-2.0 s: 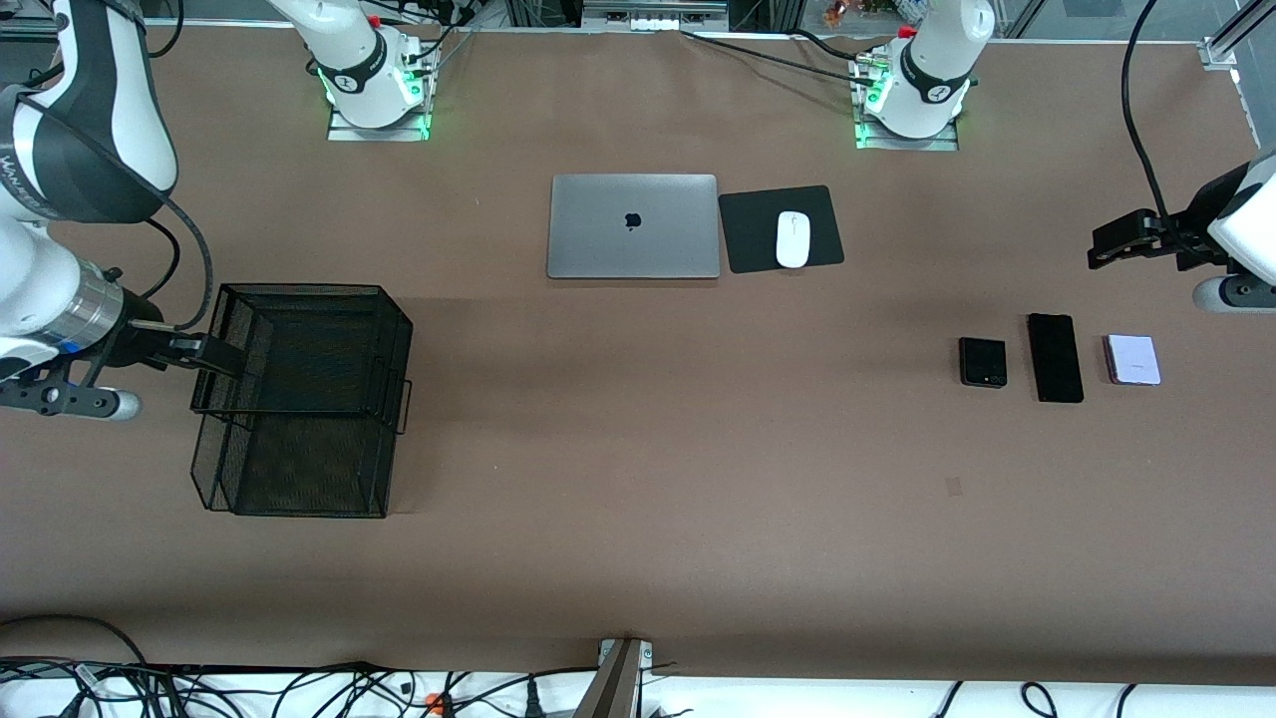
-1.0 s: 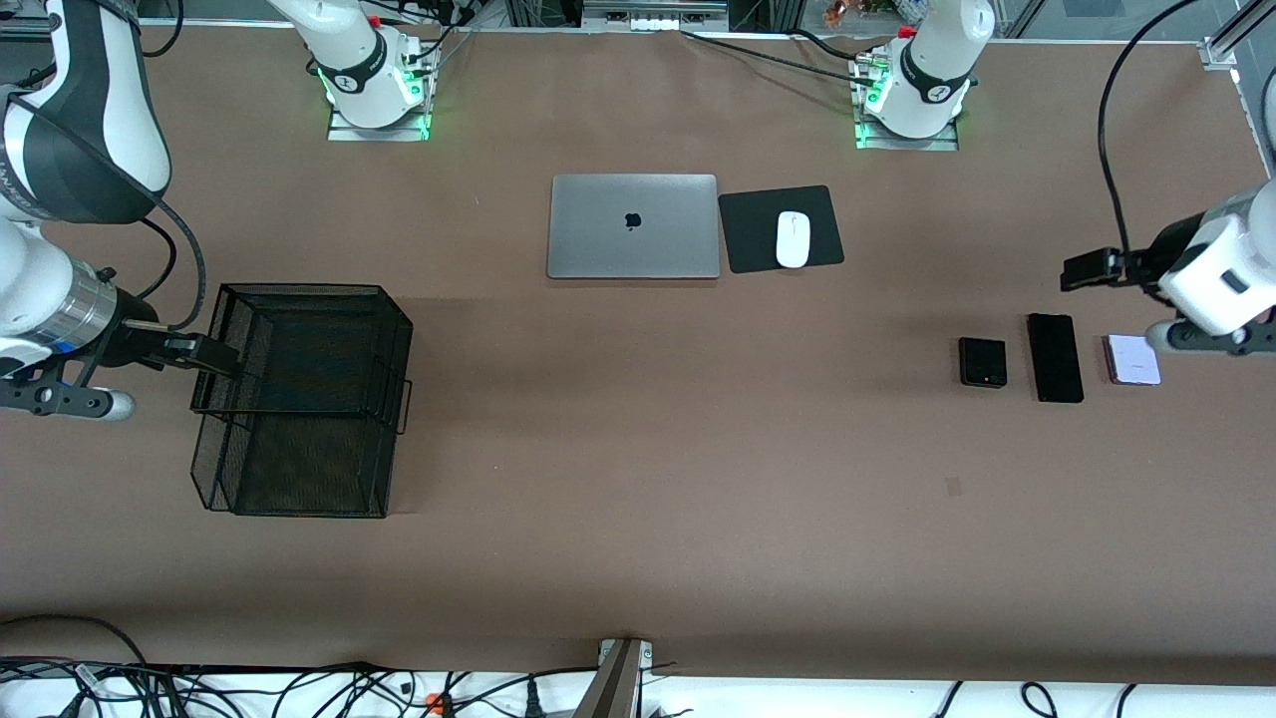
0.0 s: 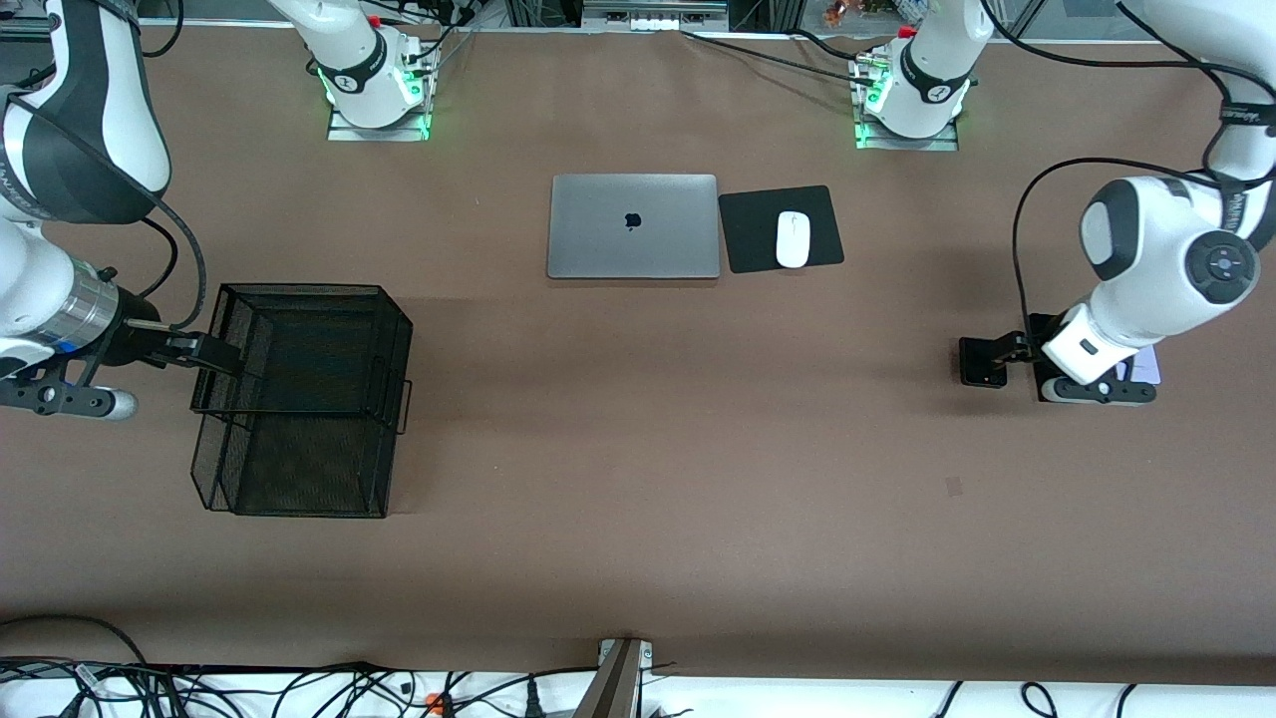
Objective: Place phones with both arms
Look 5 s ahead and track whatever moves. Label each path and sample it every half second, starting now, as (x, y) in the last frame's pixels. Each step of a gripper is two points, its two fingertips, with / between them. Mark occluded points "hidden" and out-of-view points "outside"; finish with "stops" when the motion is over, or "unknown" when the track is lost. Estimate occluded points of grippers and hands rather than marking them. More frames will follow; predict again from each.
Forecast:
small black folded phone: (983, 361) (983, 361) (983, 361) (981, 364) (976, 372) (926, 380) (788, 386) (706, 391) hidden (624, 369) (624, 369)
robot's left gripper: (995, 363)/(1052, 366) (965, 366)/(1017, 370) (959, 372)/(1009, 376) (959, 375)/(1003, 378) (960, 375)/(1002, 378) (909, 396)/(953, 398) (759, 399)/(802, 397) (662, 407)/(703, 404) (612, 384)/(653, 380) (600, 378)/(642, 374) (614, 394)/(666, 385)

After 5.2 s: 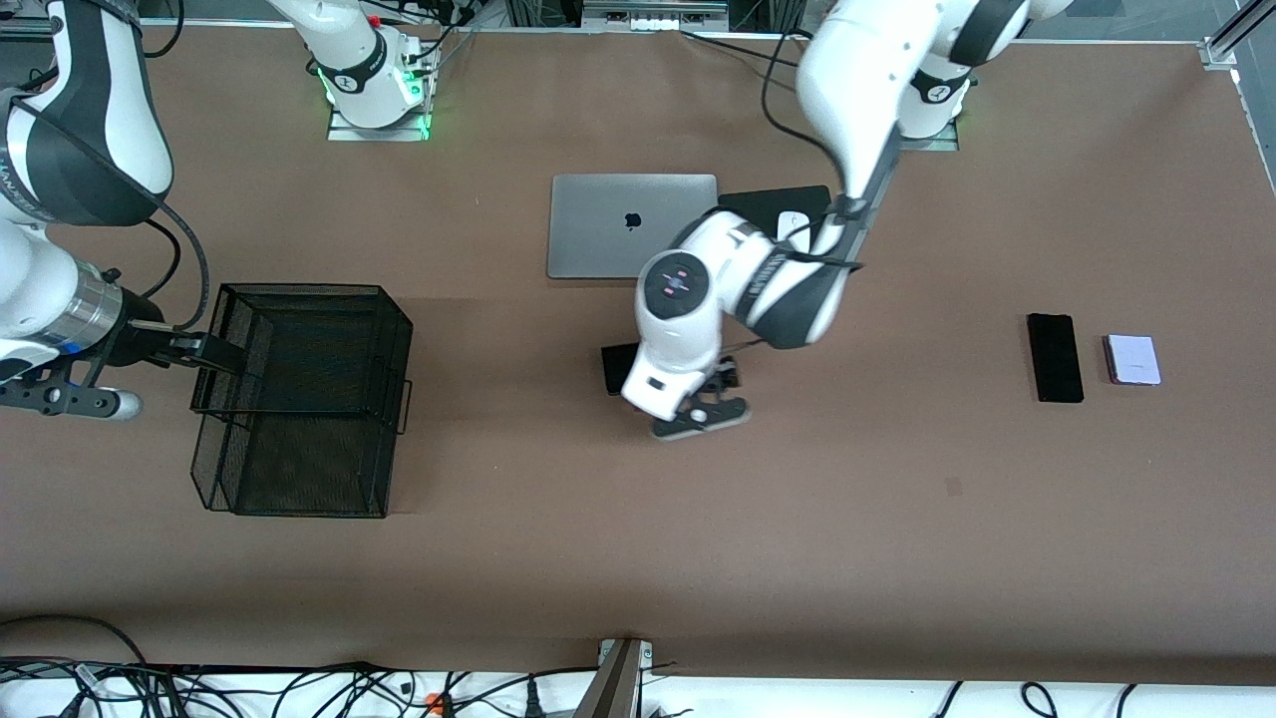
long black smartphone: (1055, 357) (1055, 357) (1055, 357) hidden (1055, 357) (1055, 357) (1055, 357) (1052, 358) (1048, 360) (1039, 366) (1024, 378)
robot's left gripper: (654, 407)/(710, 393) (792, 396)/(851, 395) (940, 372)/(1002, 388) (1024, 371)/(1084, 388) (1050, 362)/(1107, 370) (1046, 362)/(1099, 362) (1029, 364)/(1079, 362) (1026, 367)/(1075, 365) (1030, 369)/(1071, 366) (1018, 375)/(1058, 371) (1009, 384)/(1048, 379)
robot's right gripper: (173, 363)/(240, 372) (314, 342)/(379, 345) (518, 333)/(578, 332) (583, 335)/(637, 327) (593, 356)/(643, 345) (596, 358)/(645, 345) (598, 360)/(646, 346) (597, 362)/(644, 348) (597, 362)/(645, 347) (606, 358)/(653, 341) (603, 368)/(643, 353)

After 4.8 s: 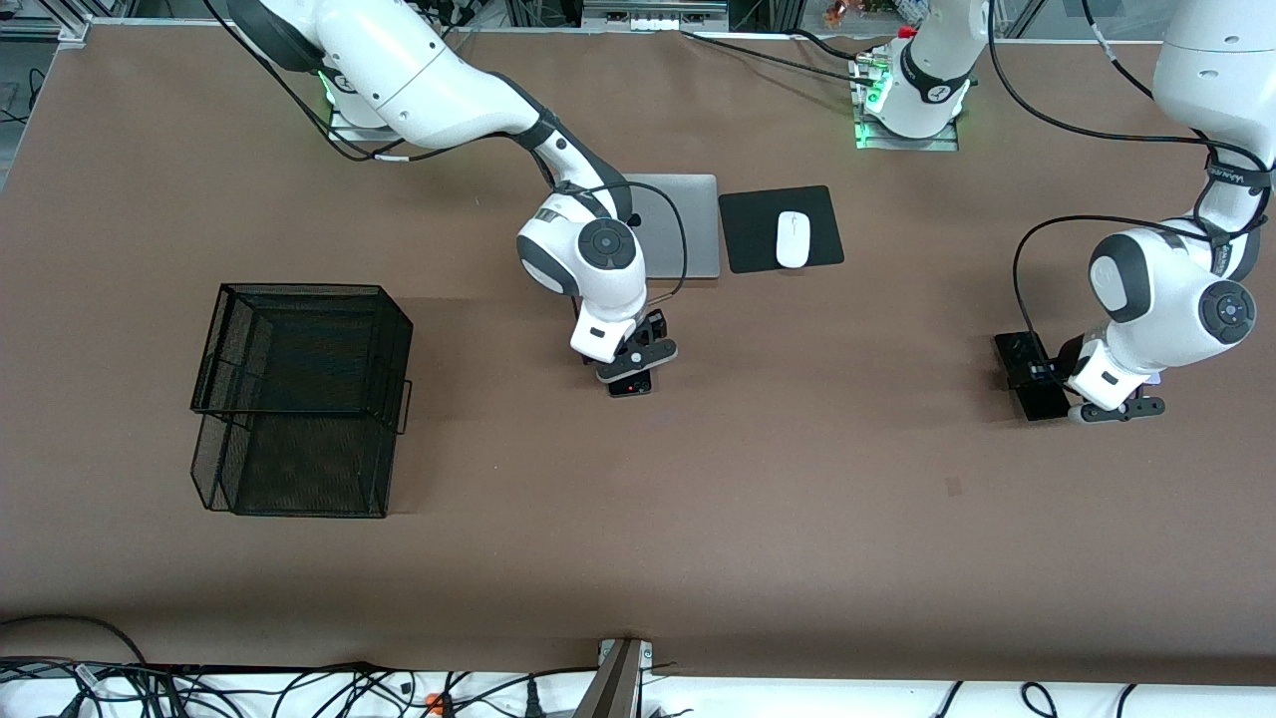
small black folded phone: (628, 371) (618, 391) hidden hidden (253, 369) (256, 365) (259, 362) hidden (259, 361) stops
long black smartphone: (1031, 375) (1013, 383) (949, 399) (832, 401) (690, 391) (670, 388) (651, 385) stops
robot's left gripper: (1012, 384)/(1051, 379) (992, 391)/(1033, 387) (941, 409)/(983, 404) (802, 420)/(844, 413) (669, 398)/(711, 394) (626, 393)/(668, 388) (631, 400)/(682, 390) (713, 393)/(768, 387) (860, 386)/(917, 391) (1011, 386)/(1072, 401) (1125, 377)/(1187, 375)
robot's right gripper: (604, 364)/(646, 349) (595, 383)/(638, 370) (418, 422)/(474, 422) (235, 376)/(293, 378) (239, 349)/(288, 350) (227, 347)/(282, 349) (205, 361)/(267, 360) (323, 359)/(388, 354) (563, 371)/(622, 362) (606, 390)/(657, 378) (613, 397)/(664, 385)

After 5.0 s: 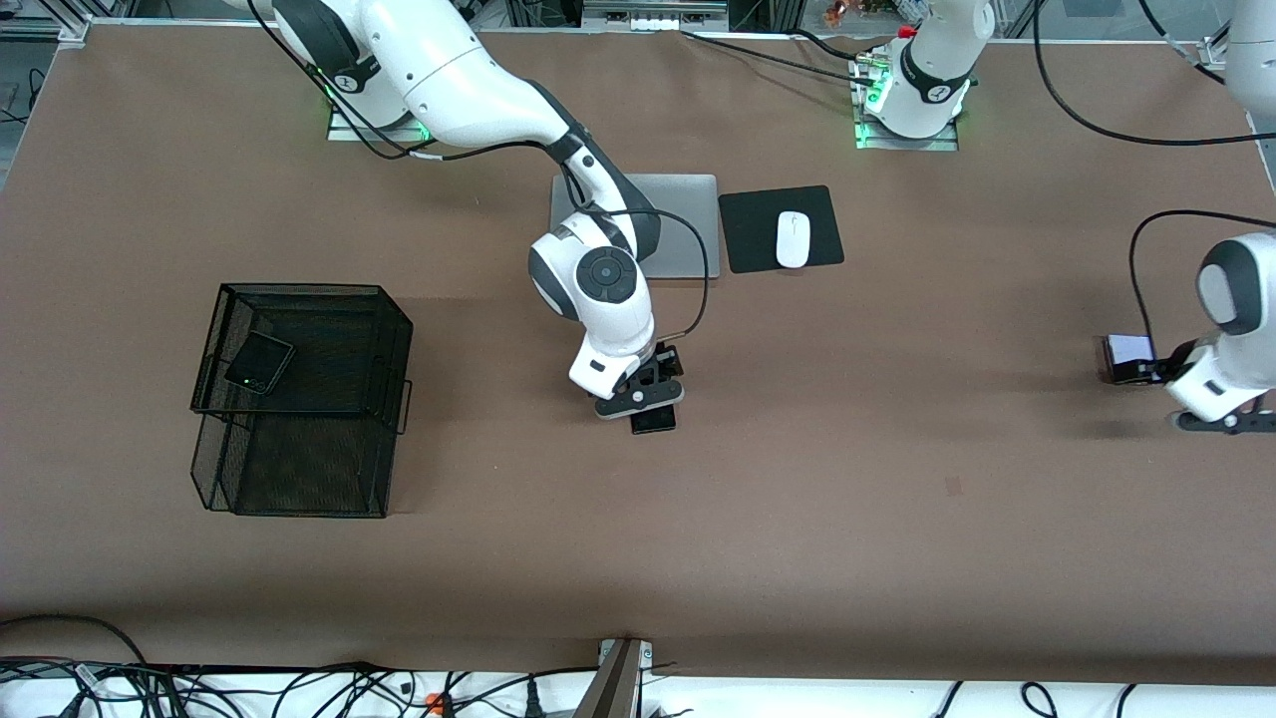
long black smartphone: (648, 385) (648, 385) (648, 385) (643, 392) (581, 399) (475, 380) (369, 362) (322, 352) stops
lavender folded phone: (1132, 359) (1132, 359) (1132, 359) (1128, 359) (1094, 365) (1016, 380) (937, 394) (841, 392) (730, 377) (630, 363) (626, 365)
robot's left gripper: (1118, 379)/(1180, 379) (1126, 369)/(1182, 365) (1111, 365)/(1164, 363) (1101, 368)/(1148, 367) (1097, 369)/(1141, 368) (1058, 391)/(1103, 388) (923, 417)/(969, 407) (801, 410)/(845, 395) (674, 377)/(719, 367) (596, 351)/(640, 350) (598, 365)/(641, 363)
robot's right gripper: (612, 397)/(663, 384) (624, 395)/(675, 384) (626, 392)/(675, 381) (628, 392)/(669, 381) (529, 430)/(579, 427) (325, 397)/(382, 400) (292, 343)/(341, 348) (297, 341)/(345, 346) (289, 348)/(347, 355) (261, 355)/(324, 363) (261, 362)/(327, 372)

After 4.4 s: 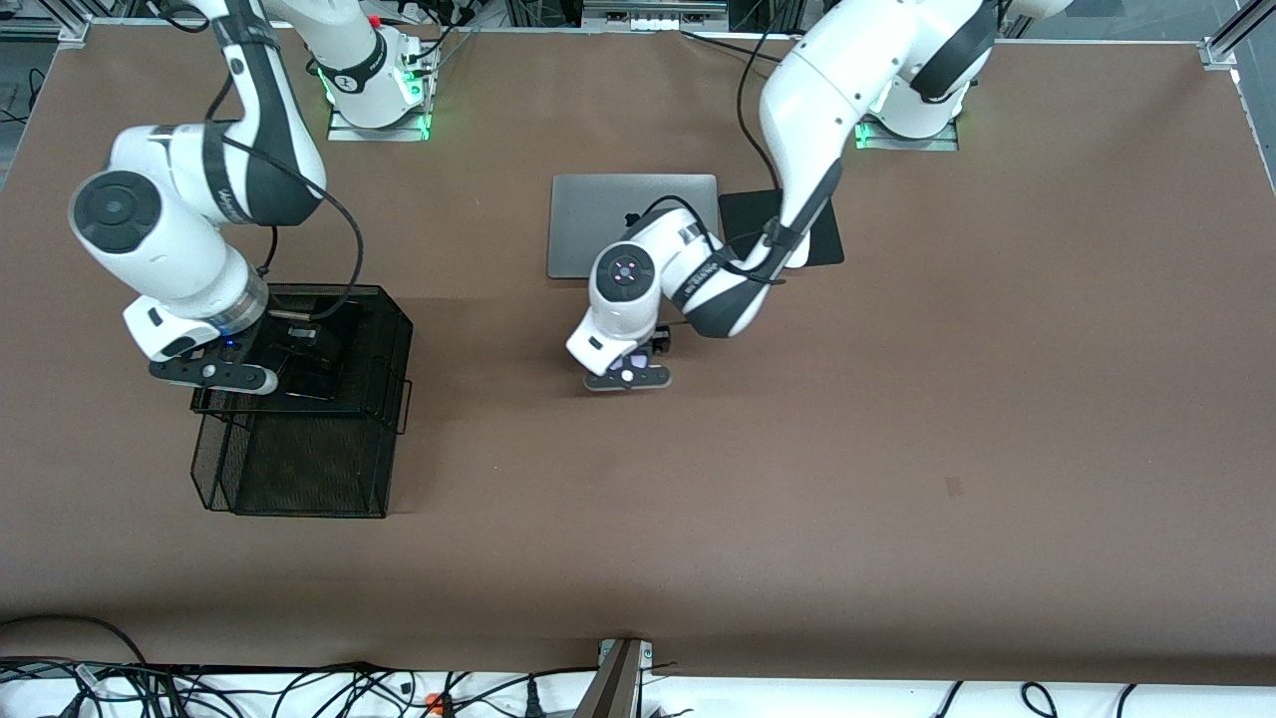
lavender folded phone: (630, 363) (627, 365) (624, 366) (622, 367) (622, 367) (622, 367) (622, 367) (622, 367) (622, 367) (622, 368) (586, 391)
robot's left gripper: (600, 353)/(643, 351) (597, 363)/(640, 361) (598, 378)/(645, 373) (626, 408)/(680, 396) (777, 426)/(834, 406) (962, 391)/(1034, 378) (1017, 333)/(1095, 324) (1045, 275)/(1127, 277) (1063, 240)/(1146, 245) (1045, 243)/(1127, 251) (1042, 241)/(1123, 250)
robot's right gripper: (263, 355)/(325, 364) (261, 361)/(326, 371) (265, 363)/(330, 373) (268, 363)/(334, 372) (427, 346)/(489, 346) (573, 356)/(630, 355) (597, 362)/(649, 359) (600, 362)/(651, 356) (595, 369)/(645, 361) (598, 368)/(644, 360) (589, 381)/(634, 374)

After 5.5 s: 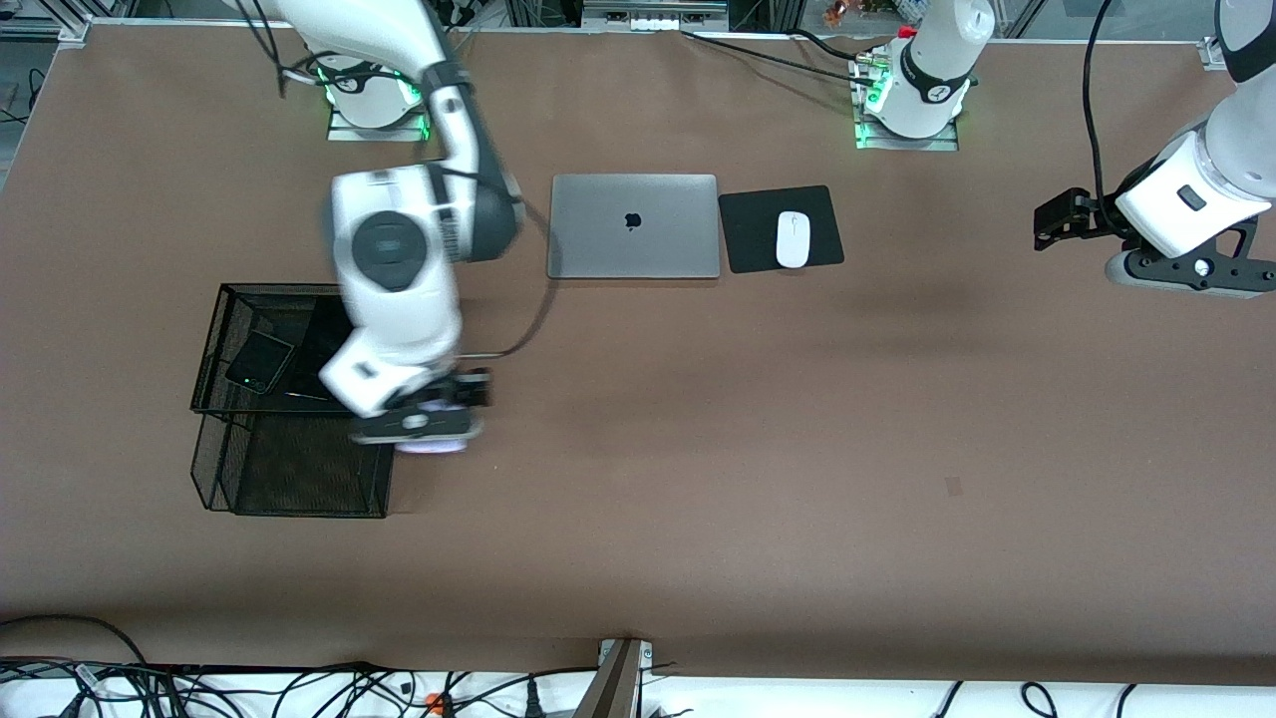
lavender folded phone: (433, 425) (252, 468) (279, 494) (286, 486) (289, 480) stops
robot's right gripper: (401, 415)/(461, 414) (227, 457)/(287, 453) (259, 481)/(313, 480) (266, 473)/(318, 472) (262, 472)/(317, 472) (245, 479)/(305, 478) (219, 418)/(280, 422) (201, 360)/(263, 370) (189, 363)/(260, 368) (183, 356)/(252, 360) (194, 352)/(263, 360)

